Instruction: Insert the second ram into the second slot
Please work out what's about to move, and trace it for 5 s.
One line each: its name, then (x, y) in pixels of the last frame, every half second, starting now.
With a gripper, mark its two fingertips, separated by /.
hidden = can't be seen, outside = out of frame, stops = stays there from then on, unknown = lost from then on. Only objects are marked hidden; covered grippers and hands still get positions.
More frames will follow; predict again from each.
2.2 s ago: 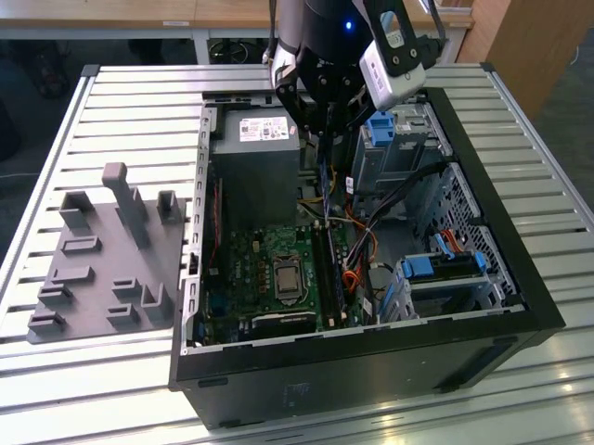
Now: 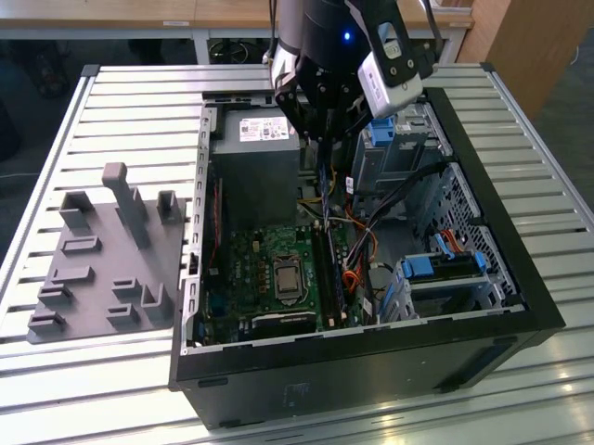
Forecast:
blue RAM stick: (324, 182) (324, 183) (324, 184) (323, 186) (323, 188) (323, 190) (323, 191) (323, 192) stops

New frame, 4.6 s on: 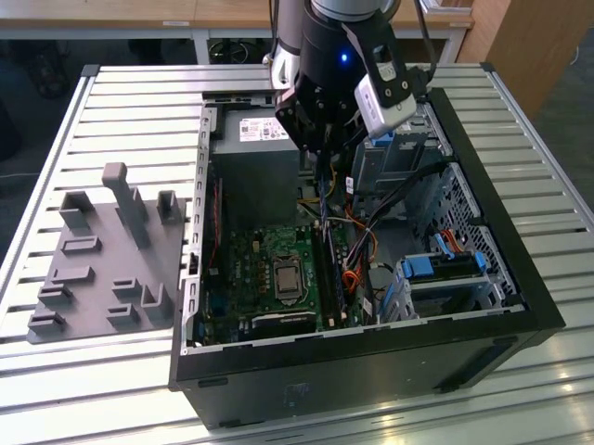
blue RAM stick: (322, 195) (322, 196) (322, 197) (322, 200) (322, 202) (322, 204) (322, 206) (323, 209) (324, 212) (325, 215) (326, 218)
gripper: (318, 204)/(315, 204) (318, 205)/(315, 205) (317, 207)/(314, 207) (317, 209)/(314, 209) (317, 211)/(314, 210) (317, 212)/(314, 212) (317, 216)/(314, 216) (319, 219)/(316, 219) (320, 221)/(317, 221) stops

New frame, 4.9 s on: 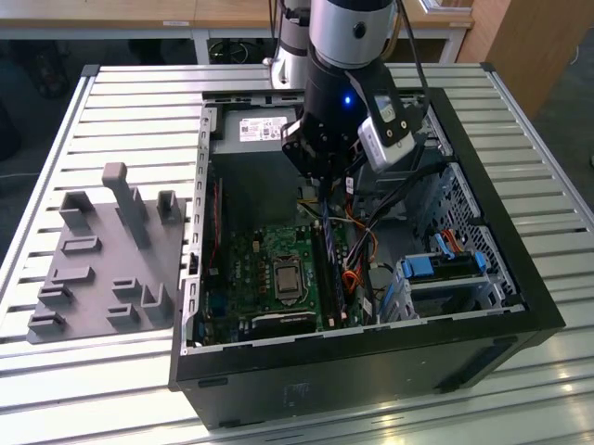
blue RAM stick: (326, 217) (325, 220) (325, 223) (325, 224) (325, 225) (325, 226) (325, 227) (325, 229) (325, 232) (325, 235) (326, 238)
gripper: (320, 225)/(317, 225) (320, 228)/(317, 227) (319, 230)/(316, 230) (319, 232)/(316, 232) (319, 232)/(316, 232) (319, 233)/(316, 233) (319, 234)/(316, 234) (320, 235)/(317, 235) (320, 238)/(317, 238) (319, 243)/(317, 243) (319, 244)/(316, 244)

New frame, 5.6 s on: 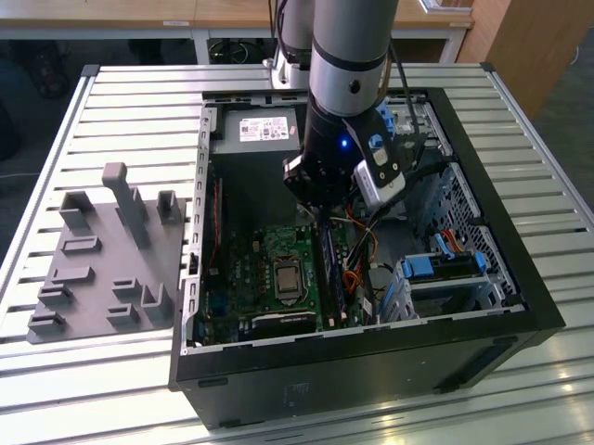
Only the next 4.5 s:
blue RAM stick: (326, 241) (326, 244) (327, 247) (328, 249) (328, 252) (328, 255) (329, 259) stops
gripper: (319, 248)/(316, 248) (319, 253)/(316, 253) (319, 255)/(316, 255) (320, 258)/(317, 258) (320, 261)/(317, 261) (321, 264)/(318, 264) (321, 268)/(318, 268) stops

